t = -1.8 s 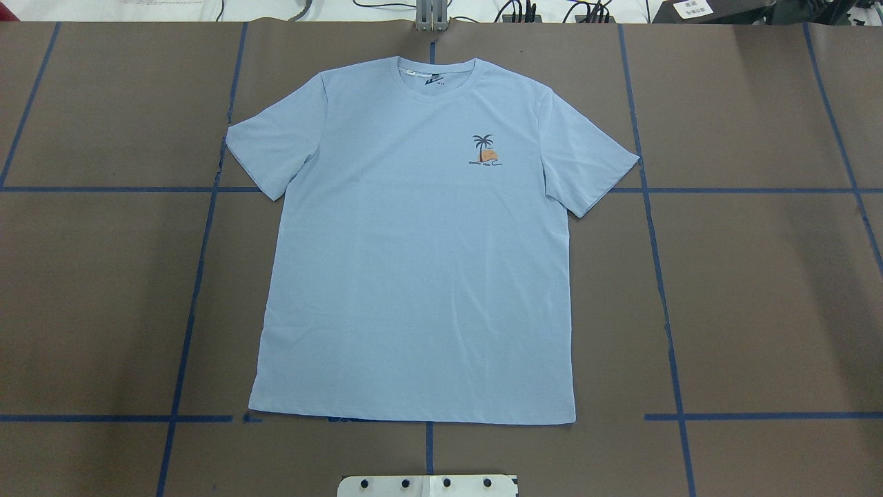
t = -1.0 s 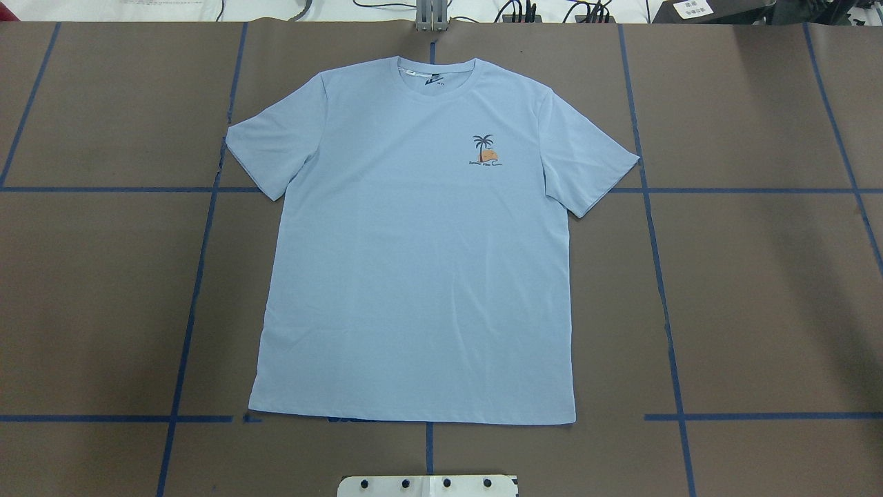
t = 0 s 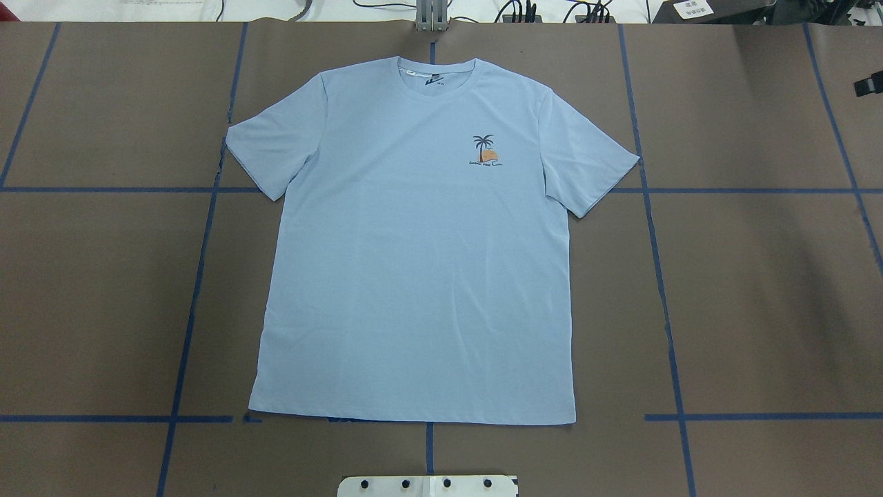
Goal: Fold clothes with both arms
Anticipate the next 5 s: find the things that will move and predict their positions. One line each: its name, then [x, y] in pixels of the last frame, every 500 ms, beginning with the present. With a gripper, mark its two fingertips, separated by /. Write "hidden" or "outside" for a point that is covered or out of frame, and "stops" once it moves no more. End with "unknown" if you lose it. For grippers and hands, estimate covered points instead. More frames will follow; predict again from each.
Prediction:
robot's right gripper: [857, 90]/outside [685, 86]/[733, 83] [624, 130]/[648, 130] [620, 149]/[639, 150] [621, 156]/[639, 156] [619, 155]/[639, 155] [625, 153]/[629, 153] [599, 133]/[600, 133] [527, 136]/[528, 136] [495, 158]/[496, 158] [492, 153]/[492, 153]

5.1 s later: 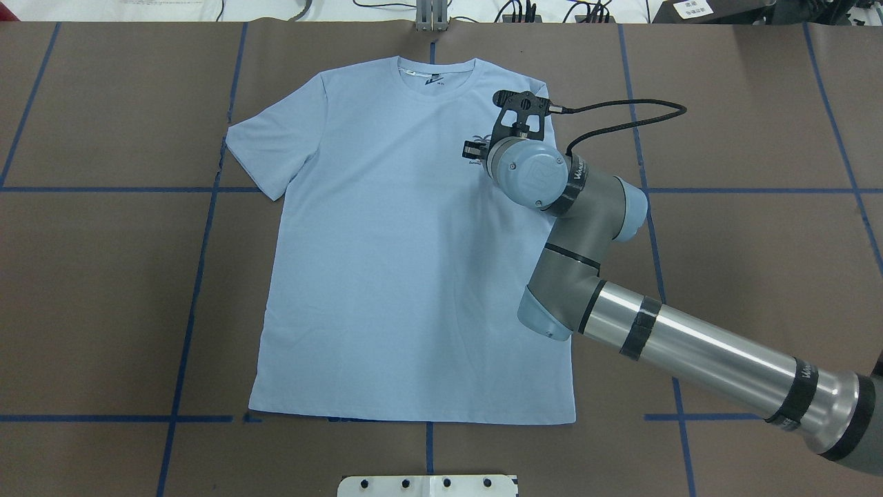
robot's left gripper: outside outside outside outside outside/[36, 73] [139, 100]/[167, 98] [192, 112]/[213, 112] [218, 127]/[235, 127] [224, 135]/[240, 135] [225, 138]/[240, 138] [234, 139]/[239, 139]
robot's right gripper: [492, 151]/[492, 151] [489, 131]/[501, 134] [499, 81]/[547, 87] [610, 30]/[661, 22] [726, 31]/[774, 20] [740, 37]/[787, 25] stops

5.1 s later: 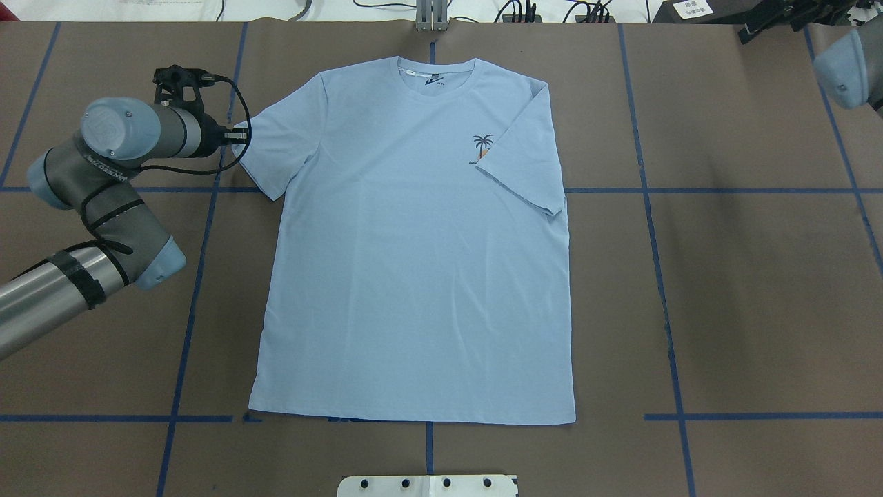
robot's left gripper: [237, 138]/[240, 138] [272, 122]/[273, 122] [323, 135]/[324, 135] [342, 147]/[343, 147] [347, 148]/[349, 148] [326, 143]/[368, 145] [294, 162]/[344, 165] [248, 230]/[299, 230] [230, 326]/[277, 320] [242, 383]/[273, 377] [243, 398]/[272, 393]
robot's right gripper: [742, 39]/[790, 28] [744, 42]/[792, 31] [745, 43]/[792, 32] [745, 44]/[792, 32] [743, 44]/[791, 33] [709, 60]/[758, 54] [631, 151]/[685, 162] [577, 285]/[627, 312] [561, 342]/[604, 371] stops

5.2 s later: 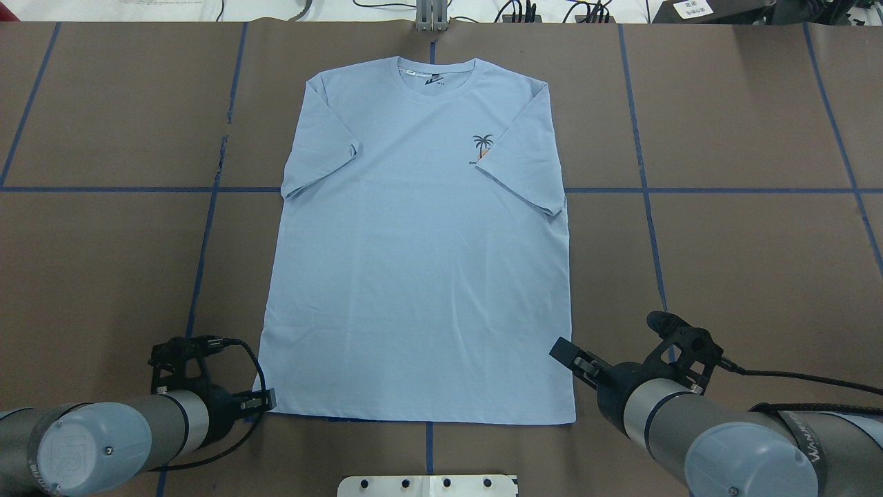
robot's left gripper: [244, 400]/[272, 395] [250, 401]/[271, 397] [256, 401]/[269, 399] [265, 402]/[265, 402] [279, 401]/[279, 401] [282, 401]/[283, 401] [283, 400]/[283, 400] [283, 400]/[283, 400] [283, 400]/[284, 400] [282, 402]/[283, 402] [220, 438]/[221, 438]
robot's right gripper: [559, 348]/[602, 377] [558, 349]/[602, 378] [557, 351]/[602, 380] [553, 369]/[597, 398] [555, 406]/[591, 428] [560, 419]/[590, 436] [564, 418]/[588, 430] [567, 414]/[587, 425] [570, 418]/[572, 419] [571, 405]/[571, 405] [606, 419]/[606, 419]

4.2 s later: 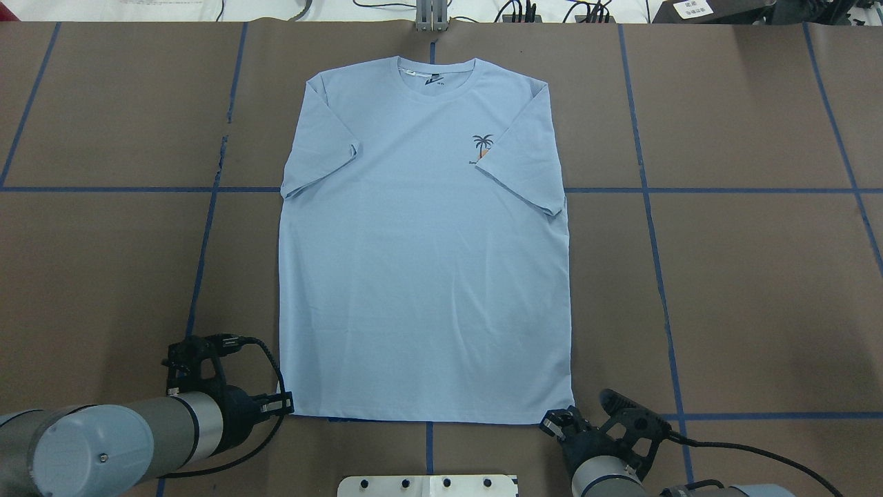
light blue T-shirt: [426, 246] [421, 249] [415, 252] [410, 251] [406, 237] [402, 225] stops
robot's left gripper: [285, 399]/[285, 399] [257, 424]/[257, 424] [214, 405]/[215, 405] [220, 252]/[221, 252] [234, 167]/[235, 167] [260, 131]/[260, 131] [268, 139]/[268, 139] [260, 144]/[279, 146] [226, 180]/[275, 186] [228, 271]/[274, 271] [251, 295]/[274, 294]
robot's right gripper: [569, 411]/[570, 411] [589, 420]/[589, 420] [605, 389]/[606, 389] [601, 264]/[601, 265] [567, 165]/[568, 165] [533, 128]/[533, 128] [530, 132]/[531, 132] [523, 122]/[540, 130] [520, 113]/[566, 129] [523, 115]/[571, 130] [525, 115]/[573, 130]

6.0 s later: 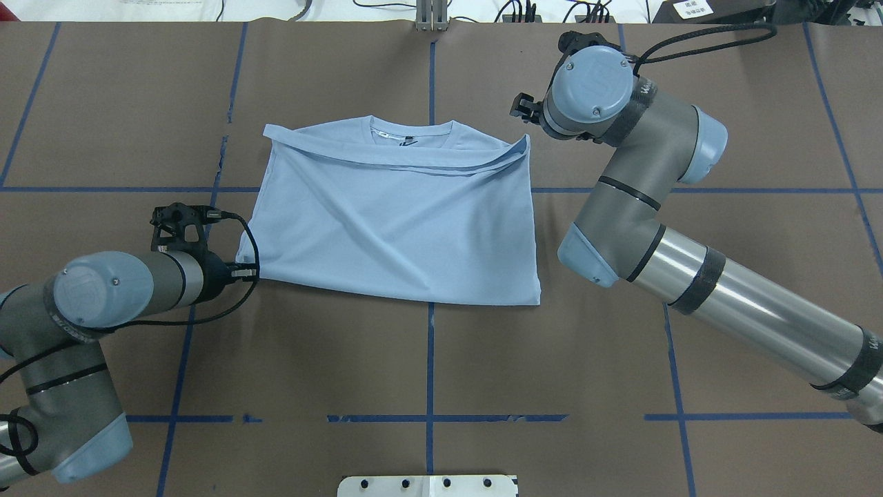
light blue T-shirt: [396, 211] [358, 198] [326, 176] [318, 170] [310, 166] stops
robot's left gripper: [246, 268]/[247, 268] [194, 175]/[195, 175] [196, 90]/[197, 90] [177, 69]/[196, 75] [159, 77]/[206, 94] stops
robot's right gripper: [529, 119]/[576, 134] [528, 119]/[576, 134] [523, 114]/[571, 130] [506, 112]/[554, 129] [445, 119]/[486, 141] [418, 152]/[442, 164] [412, 167]/[436, 178] [414, 173]/[436, 182] [417, 178]/[434, 185] [420, 180]/[433, 185] [422, 178]/[425, 179]

